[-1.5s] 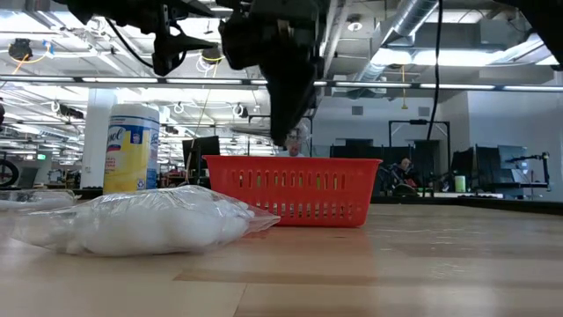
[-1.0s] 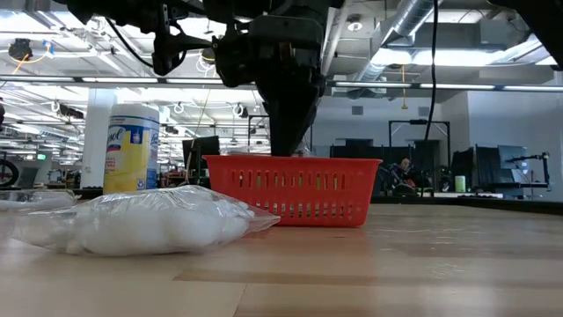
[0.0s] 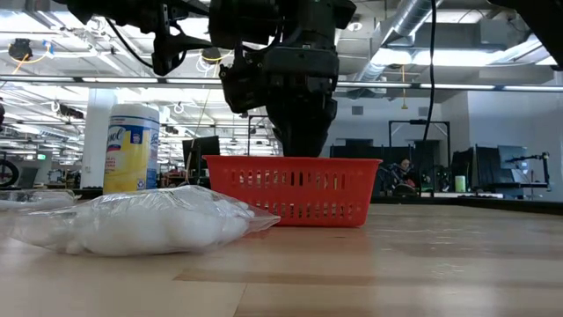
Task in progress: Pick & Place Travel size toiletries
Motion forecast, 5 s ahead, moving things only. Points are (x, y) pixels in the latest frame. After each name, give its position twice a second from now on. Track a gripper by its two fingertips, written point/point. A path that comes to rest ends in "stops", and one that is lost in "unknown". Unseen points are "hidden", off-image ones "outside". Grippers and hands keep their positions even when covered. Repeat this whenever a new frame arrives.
robot's left gripper: (215, 44)/(215, 16) (215, 44)/(215, 16) (215, 44)/(215, 16) (214, 42)/(214, 13) (214, 43)/(215, 14) (227, 80)/(235, 52) (212, 101)/(228, 74) (180, 123)/(180, 123) (106, 114)/(106, 114) (8, 113)/(8, 113) outside
robot's right gripper: (298, 194)/(298, 196) (299, 193)/(301, 197) (278, 173)/(282, 173) (262, 146)/(268, 147) (268, 26)/(274, 33) outside outside outside outside outside outside

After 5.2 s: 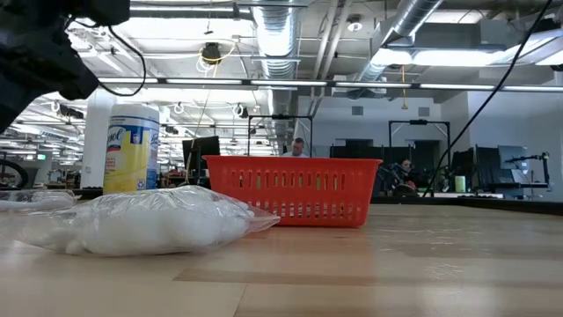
red toothbrush in clear bag: (31, 201) (31, 201) (31, 201) (31, 201) (39, 191) (82, 141) (125, 91) hidden hidden hidden hidden
robot's left gripper: outside outside outside outside outside outside (124, 100)/(125, 99) outside outside outside outside

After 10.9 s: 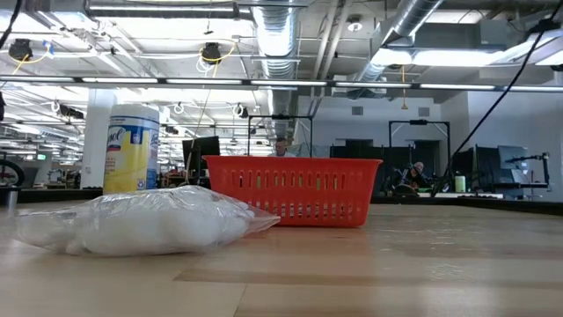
red toothbrush in clear bag: hidden hidden hidden hidden hidden (381, 4) (380, 4) (376, 12) (355, 19) (297, 84) (279, 113)
robot's right gripper: outside outside outside outside outside outside/(338, 4) outside/(348, 5) (355, 5)/(353, 7) (338, 11)/(338, 11) (298, 79)/(298, 79) (282, 158)/(282, 158)

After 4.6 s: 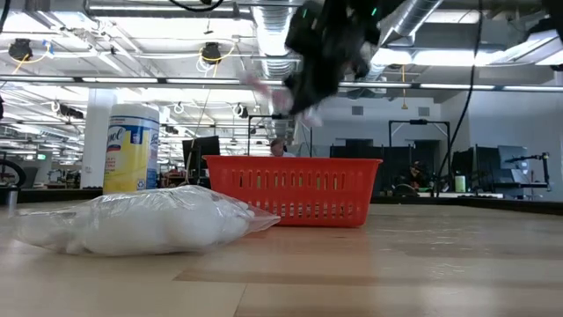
red toothbrush in clear bag: (283, 100) (278, 117) (273, 134) (268, 151) (270, 162) (271, 173) stops
robot's right gripper: (294, 109)/(293, 109) (279, 157)/(279, 157) (277, 156)/(277, 157) (283, 163)/(283, 163) (287, 179)/(287, 179) (284, 173)/(283, 175) (288, 145)/(284, 153) (318, 97)/(307, 118) (357, 30)/(340, 68) outside/(356, 6) outside

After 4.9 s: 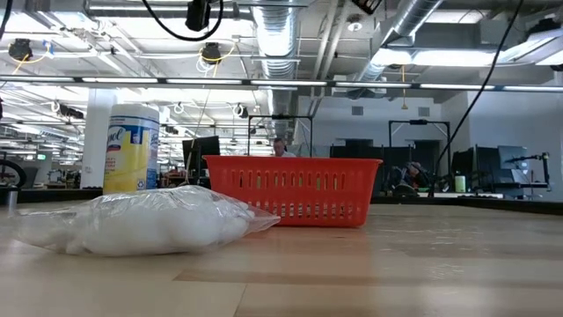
robot's left gripper: outside outside outside outside (154, 76)/(154, 76) (73, 151)/(73, 151) (75, 180)/(76, 180) (117, 179)/(117, 179) (119, 196)/(119, 196) (123, 211)/(123, 211) (137, 185)/(137, 185)

